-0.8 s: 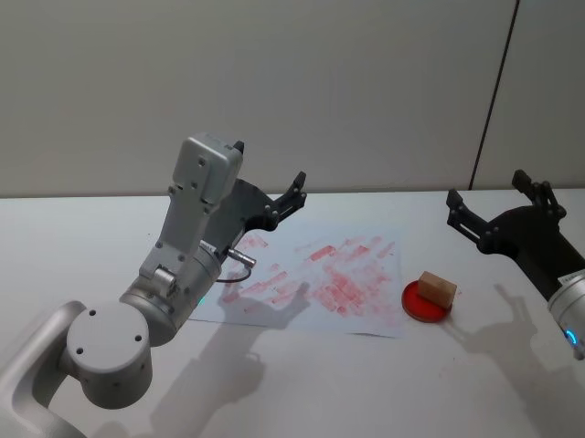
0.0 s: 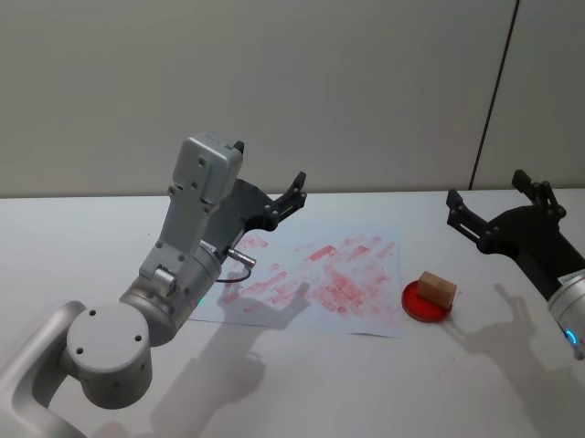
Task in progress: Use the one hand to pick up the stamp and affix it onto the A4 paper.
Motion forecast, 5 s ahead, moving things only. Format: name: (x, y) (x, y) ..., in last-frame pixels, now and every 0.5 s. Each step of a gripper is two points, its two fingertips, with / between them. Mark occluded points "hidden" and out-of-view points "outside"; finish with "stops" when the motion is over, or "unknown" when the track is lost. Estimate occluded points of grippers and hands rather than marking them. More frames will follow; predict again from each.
wooden block stamp: (437, 289) (437, 289) (437, 289) (437, 289) (437, 289) (437, 289) (437, 289) (438, 290) (430, 289) (395, 278) (360, 267)
right gripper: (452, 192)/(519, 172) (461, 206)/(526, 187) (464, 226)/(527, 206) (446, 262)/(504, 237) (431, 278)/(486, 251) (417, 292)/(468, 263) (410, 297)/(456, 268) (416, 295)/(445, 274) (416, 288)/(432, 277) (381, 276)/(400, 266) (346, 265)/(368, 256)

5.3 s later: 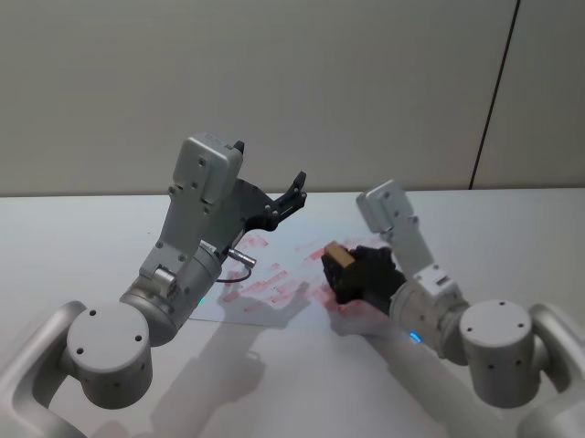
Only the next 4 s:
wooden block stamp: (339, 260) (338, 263) (336, 266) (347, 251) (397, 240) (429, 257) (427, 270) (426, 283) (425, 291)
right gripper: (325, 258)/(349, 249) (324, 261)/(348, 253) (323, 264)/(346, 256) (333, 248)/(357, 242) (382, 236)/(408, 233) (413, 252)/(441, 248) (409, 265)/(440, 256) (405, 278)/(439, 264) (403, 286)/(439, 268)

